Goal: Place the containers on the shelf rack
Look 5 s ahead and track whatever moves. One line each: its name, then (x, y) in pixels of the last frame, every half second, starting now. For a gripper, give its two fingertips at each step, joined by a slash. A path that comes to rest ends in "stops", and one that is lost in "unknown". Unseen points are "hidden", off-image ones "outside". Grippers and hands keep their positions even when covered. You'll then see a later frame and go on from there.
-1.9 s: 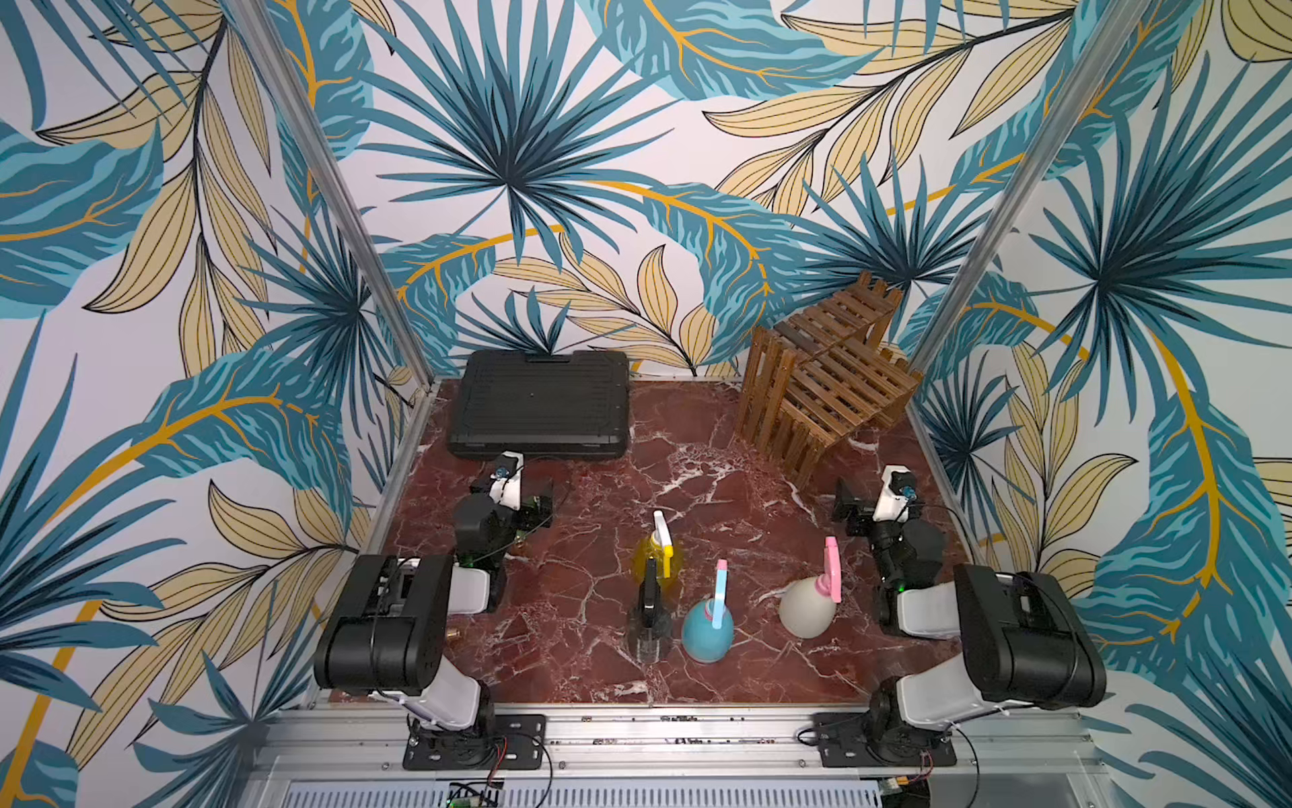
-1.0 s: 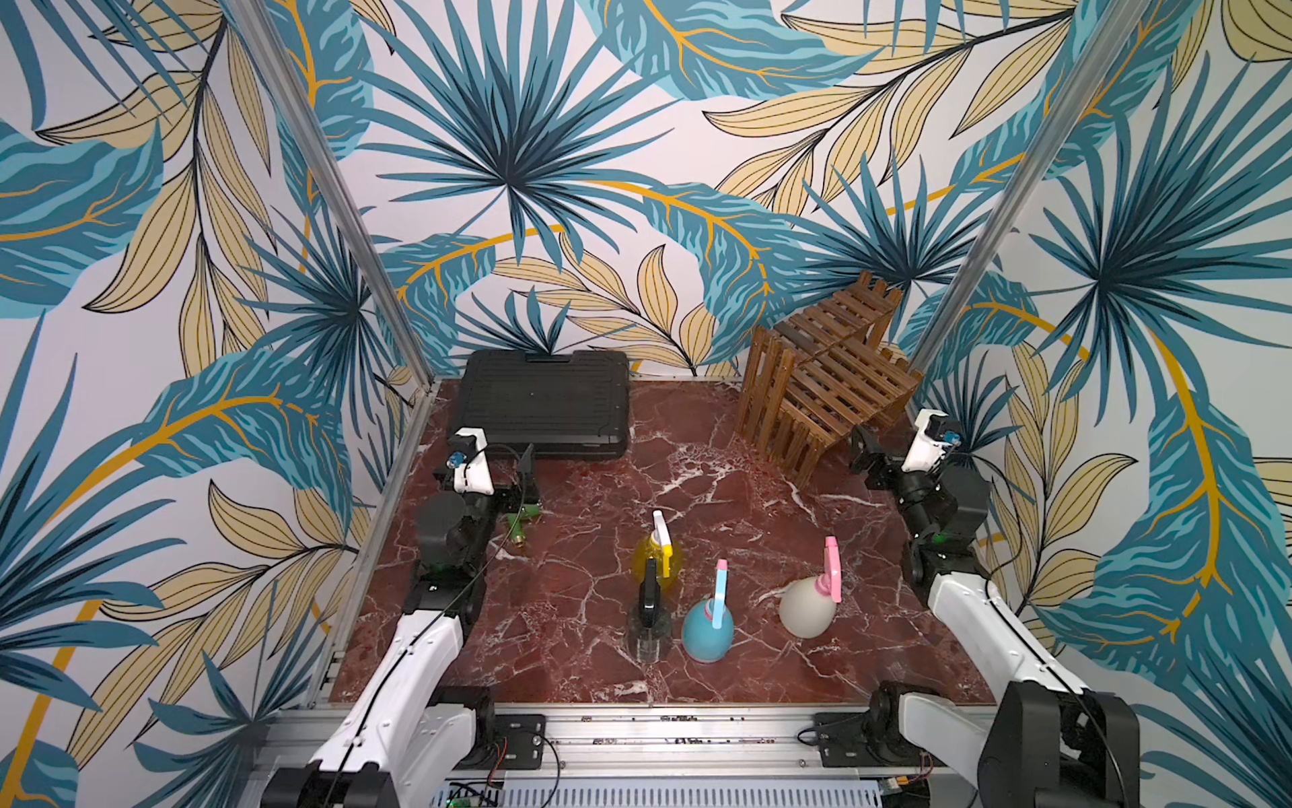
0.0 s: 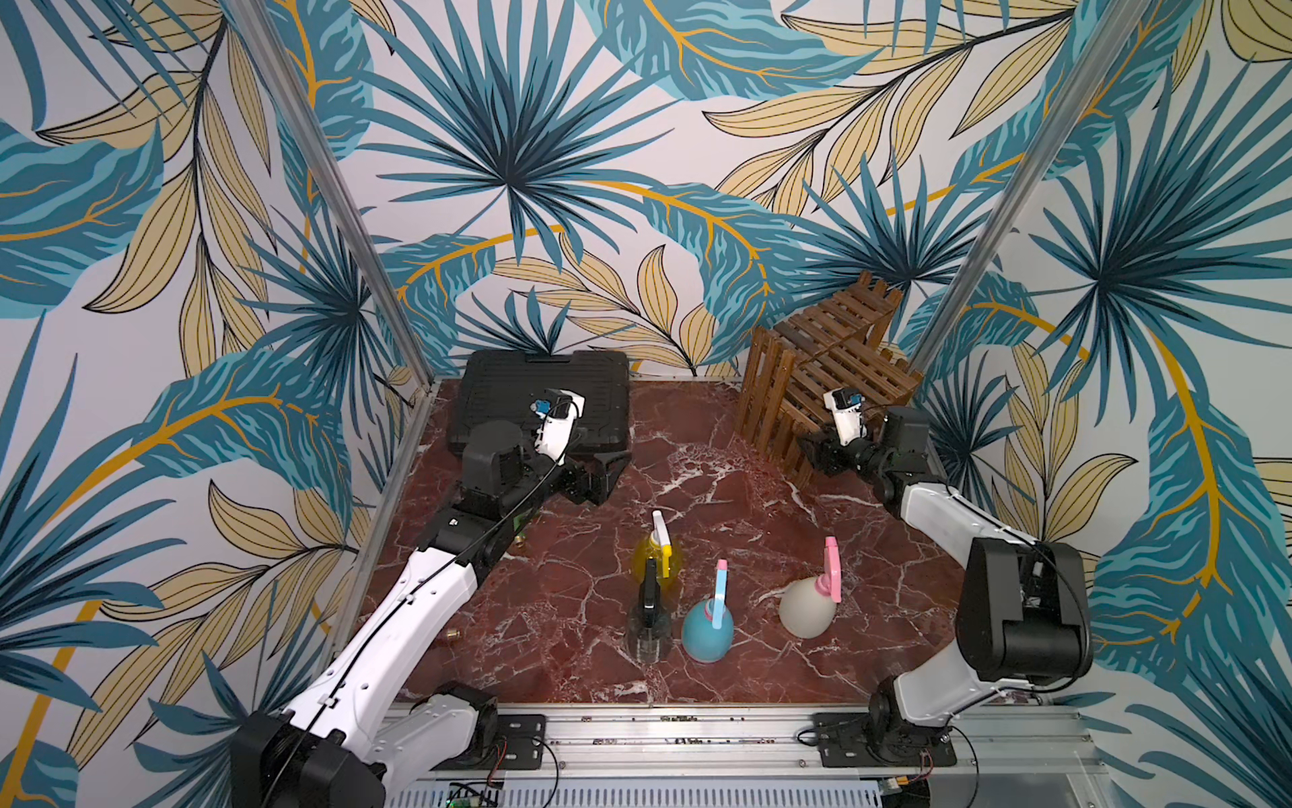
wooden slatted shelf rack: (826, 378) (822, 380) (806, 383) (763, 391) (731, 399) stops
white spray bottle with pink nozzle: (812, 596) (812, 596) (812, 596) (812, 596) (812, 596) (812, 596) (812, 596) (812, 596) (807, 596) (800, 589) (792, 537)
robot's left gripper: (587, 435)/(629, 456) (596, 433)/(637, 455) (591, 436)/(633, 459) (583, 431)/(627, 458) (582, 432)/(626, 459) (583, 437)/(626, 468) (621, 456)/(654, 500) (680, 449)/(707, 500) (681, 462)/(707, 511) (681, 463)/(707, 512) (694, 453)/(722, 502)
robot's right gripper: (797, 438)/(820, 427) (785, 430)/(790, 428) (751, 430)/(756, 429) (686, 430)/(696, 429) (638, 435)/(658, 434) (655, 427)/(697, 419) (775, 499)/(826, 503) (791, 551)/(841, 562) (808, 564)/(833, 571) (810, 563)/(823, 566) (798, 509)/(811, 509)

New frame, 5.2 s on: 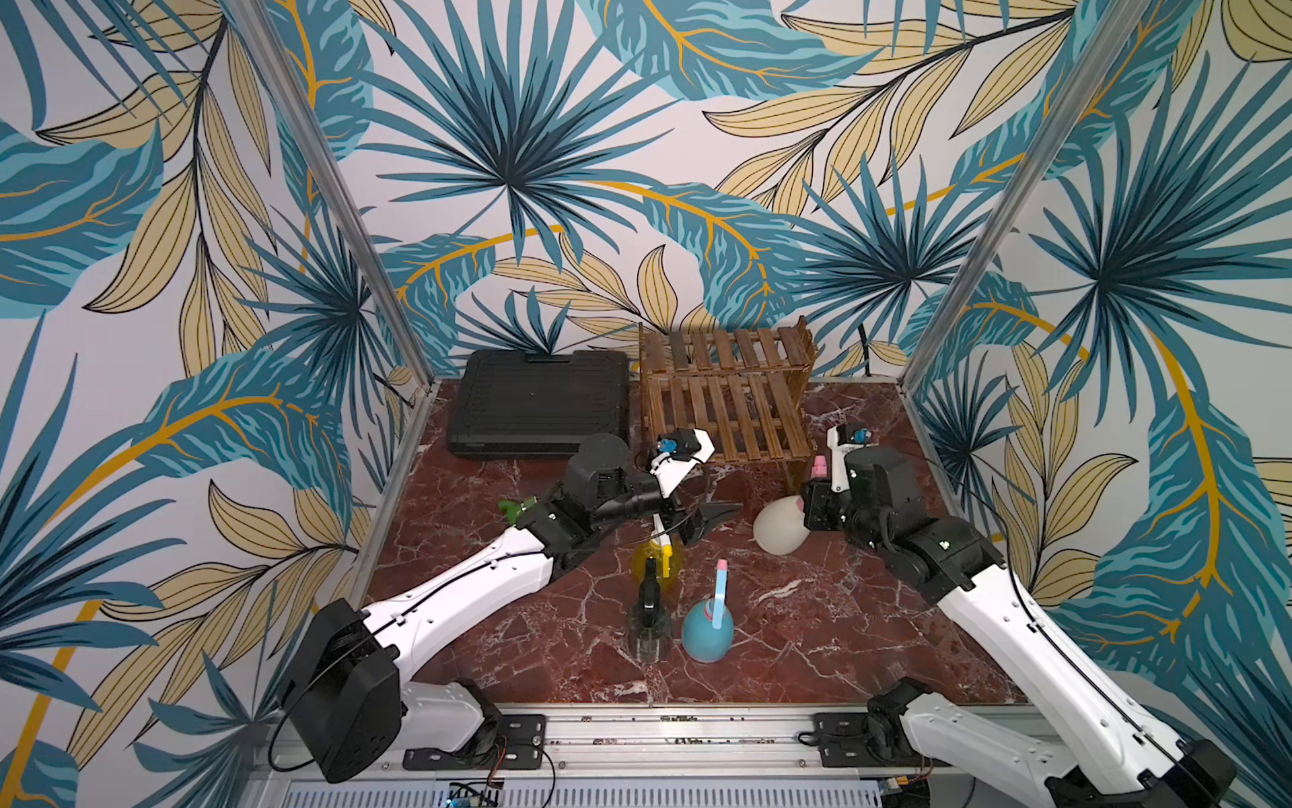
white spray bottle with pink nozzle: (789, 513) (767, 475) (757, 471) (757, 471) (757, 459) (755, 441) (755, 442) (756, 443) (759, 446) (765, 449) (789, 446)
robot's left gripper: (713, 454)/(739, 506) (738, 458)/(761, 511) (737, 465)/(758, 516) (743, 472)/(759, 511) (743, 462)/(763, 495) (739, 449)/(764, 475) (739, 451)/(764, 475) (741, 452)/(766, 476) (742, 454)/(766, 477) (744, 447)/(777, 478) (724, 429)/(759, 465)
robot's right gripper: (802, 486)/(814, 487) (784, 445)/(794, 443) (776, 437)/(786, 434) (775, 441)/(784, 438) (784, 433)/(824, 424) (802, 417)/(847, 414) (780, 400)/(804, 398) (769, 390)/(784, 388) (771, 391)/(777, 390) (776, 399)/(783, 398) (812, 401)/(820, 399)

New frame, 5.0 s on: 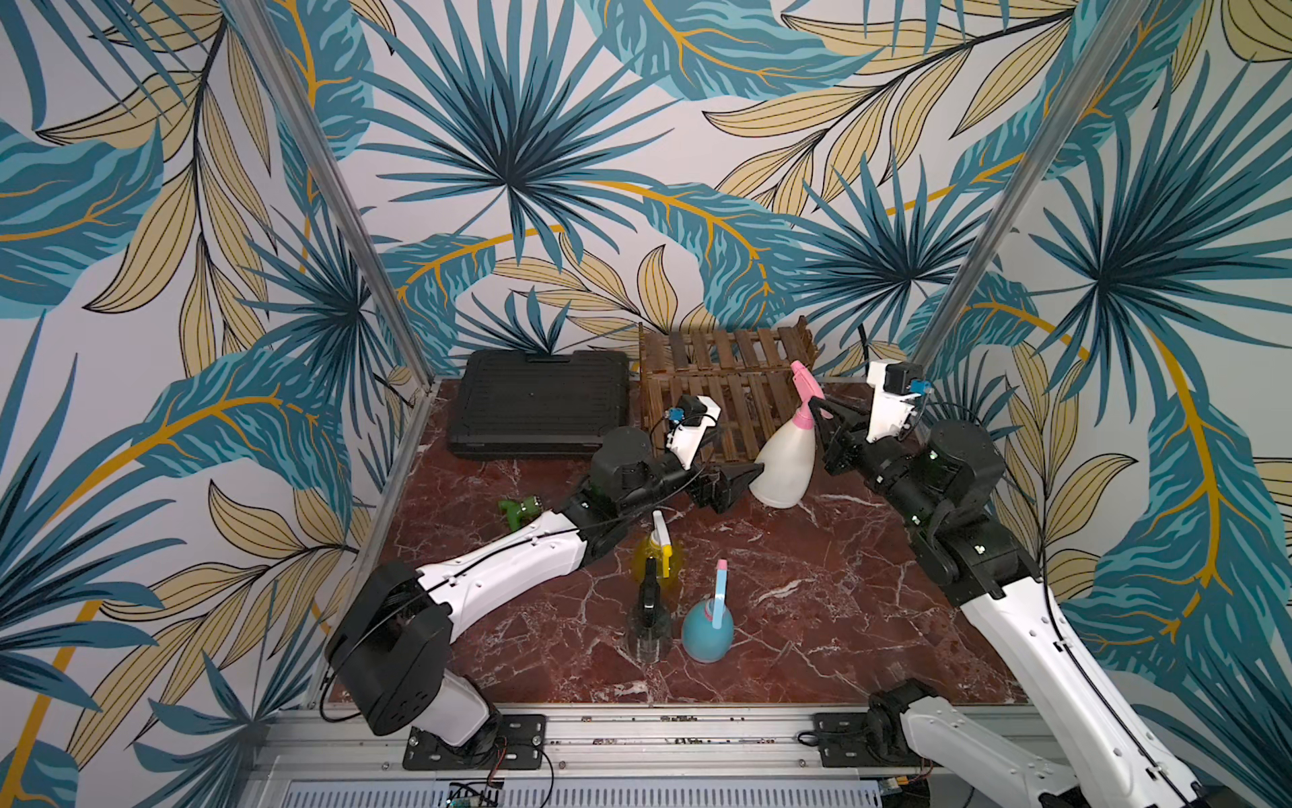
white spray bottle with pink nozzle: (789, 446) (799, 429) (800, 376) (803, 303) (792, 304) stops
robot's left gripper: (724, 430)/(760, 465) (650, 416)/(688, 450) (641, 437)/(676, 475) (639, 439)/(674, 479) (639, 441)/(673, 481) (640, 442)/(673, 482) (641, 444)/(675, 483) (641, 444)/(675, 483) (636, 452)/(672, 492) (633, 501)/(679, 531) (629, 504)/(682, 520)
robot's right gripper: (812, 401)/(820, 399) (825, 392)/(834, 391) (820, 325)/(830, 324) (818, 255)/(828, 254) (796, 260)/(805, 259) (796, 259)/(804, 258) (774, 282)/(810, 278) (795, 273)/(851, 263) (806, 377)/(858, 364) (773, 494)/(811, 483) (768, 494)/(806, 484)

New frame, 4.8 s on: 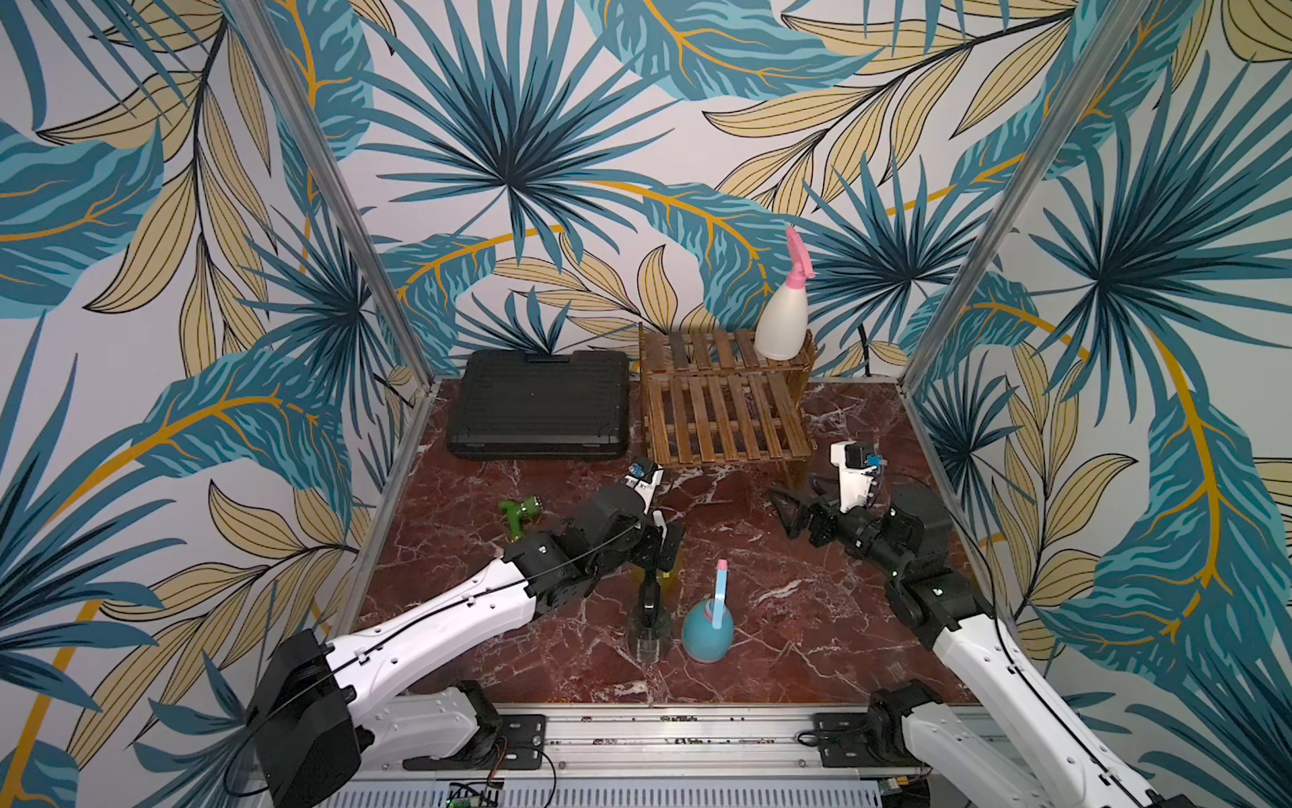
yellow spray bottle: (658, 558) (658, 558) (658, 558) (658, 558) (662, 553) (679, 540) (702, 512) (721, 512) (737, 517) stops
robot's left gripper: (632, 509)/(682, 529) (631, 513)/(686, 526) (645, 534)/(683, 545) (654, 538)/(683, 548) (660, 539)/(674, 545) (675, 530)/(682, 535) (693, 496)/(697, 503) (705, 499)/(706, 508) (717, 503)/(718, 512) stops
robot's right gripper: (769, 490)/(807, 478) (767, 499)/(805, 490) (768, 508)/(806, 499) (768, 516)/(806, 508) (770, 518)/(809, 511) (777, 509)/(817, 500) (770, 510)/(807, 486) (753, 519)/(772, 481) (744, 512)/(752, 484) (737, 511)/(740, 497) (733, 516)/(735, 501)

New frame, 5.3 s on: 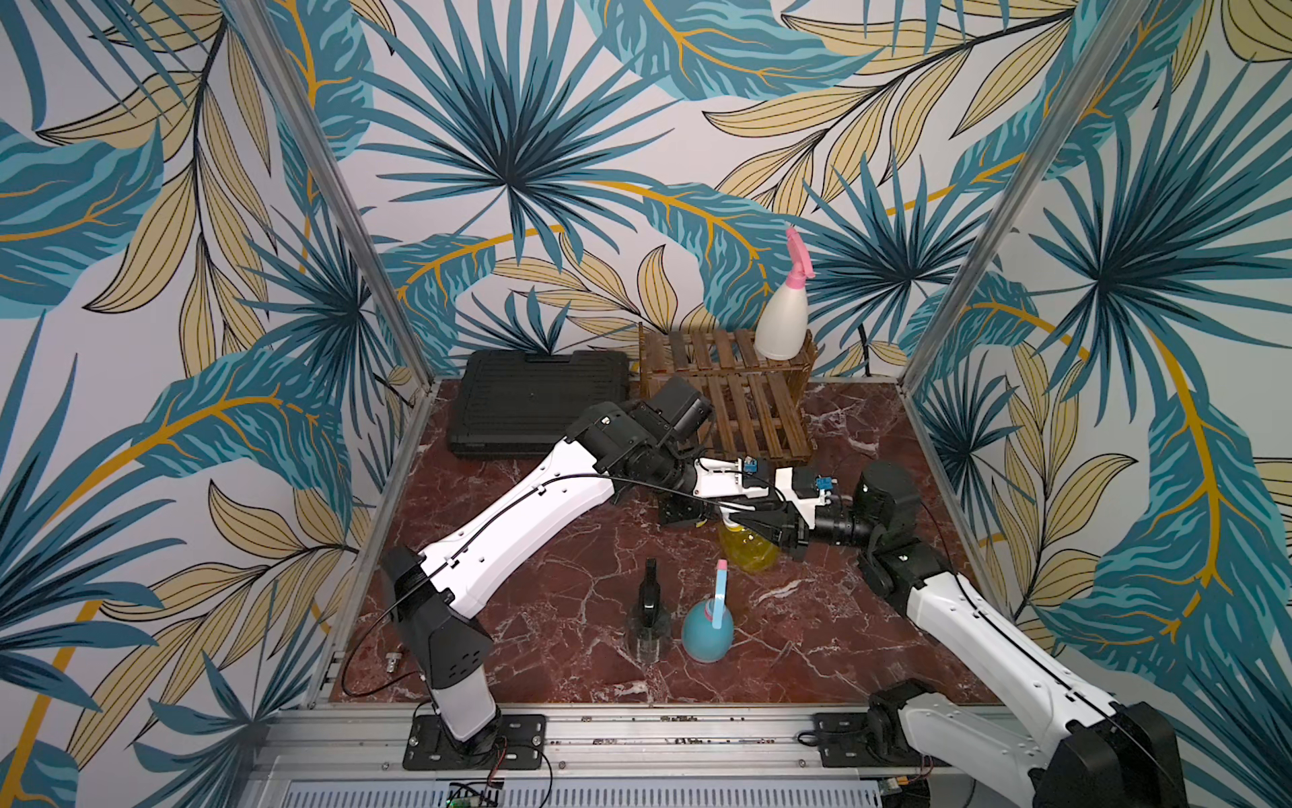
yellow spray bottle: (743, 529) (743, 539) (749, 543) (762, 517) (770, 480) (764, 424) (738, 359) (711, 319) (692, 317) stops
robot's left gripper: (720, 510)/(720, 519) (727, 491)/(729, 524) (724, 459)/(738, 513) (664, 409)/(700, 452) (638, 428)/(676, 472) (621, 435)/(660, 475) (608, 429)/(651, 469) stops
robot's right gripper: (732, 515)/(733, 505) (732, 516)/(734, 508) (742, 509)/(746, 503) (768, 482)/(774, 477) (794, 450)/(801, 445) (797, 394)/(803, 389) (775, 317)/(783, 314) (735, 272)/(743, 272) (704, 268)/(712, 268) (695, 271)/(703, 271) (684, 292)/(707, 289)

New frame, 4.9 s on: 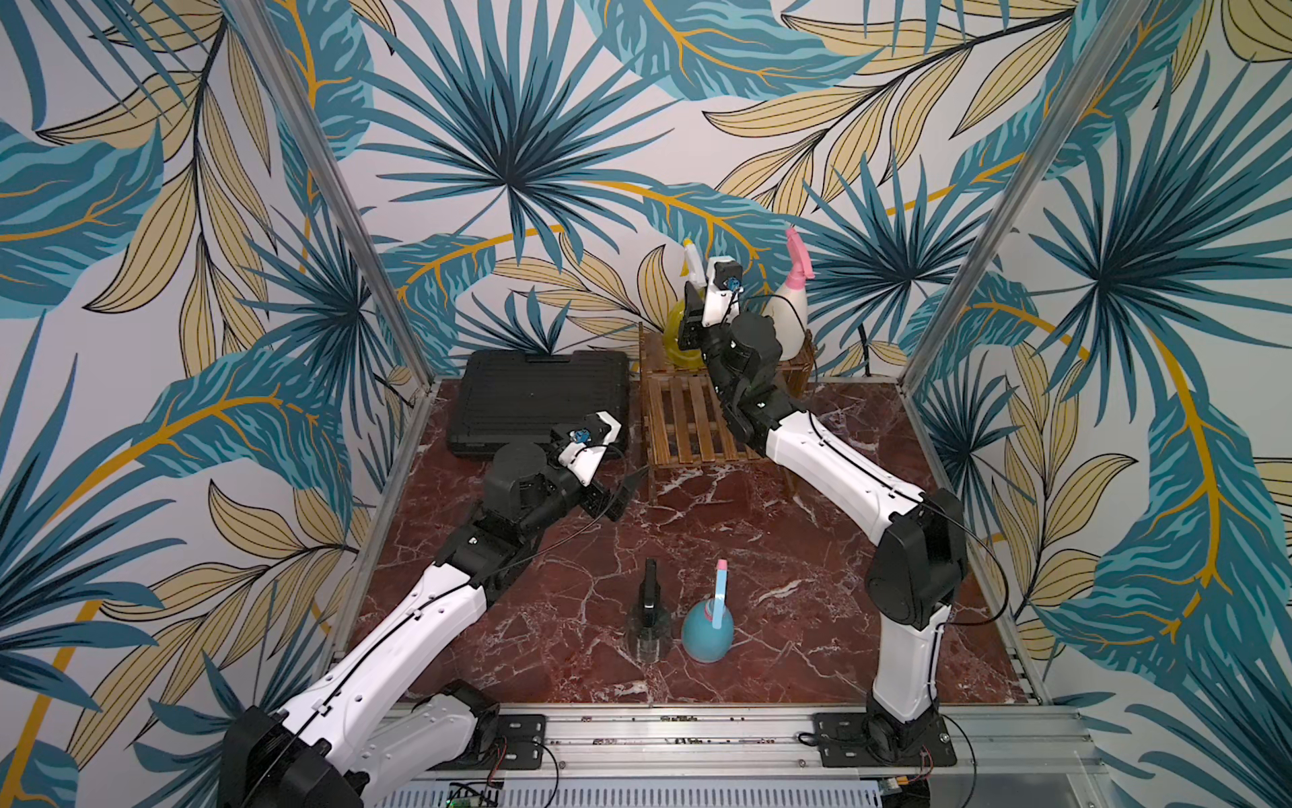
smoky grey spray bottle with black nozzle: (648, 618) (648, 618) (648, 618) (648, 618) (648, 618) (648, 618) (648, 618) (643, 617) (629, 596) (631, 549) (648, 525)
robot's left gripper: (601, 430)/(645, 468) (604, 431)/(647, 470) (602, 443)/(646, 476) (611, 490)/(659, 524) (601, 568)/(655, 595) (602, 577)/(661, 601) (627, 570)/(669, 585) (639, 594)/(656, 601) (623, 567)/(640, 576) (629, 514)/(642, 526) (676, 502)/(681, 518)
robot's right gripper: (689, 284)/(707, 282) (678, 307)/(728, 301) (728, 362)/(786, 348) (771, 457)/(825, 442) (765, 507)/(813, 487) (765, 515)/(813, 495) (767, 520)/(815, 502) (769, 520)/(817, 505) (771, 517)/(820, 502) (765, 523)/(811, 498) (742, 539)/(778, 492)

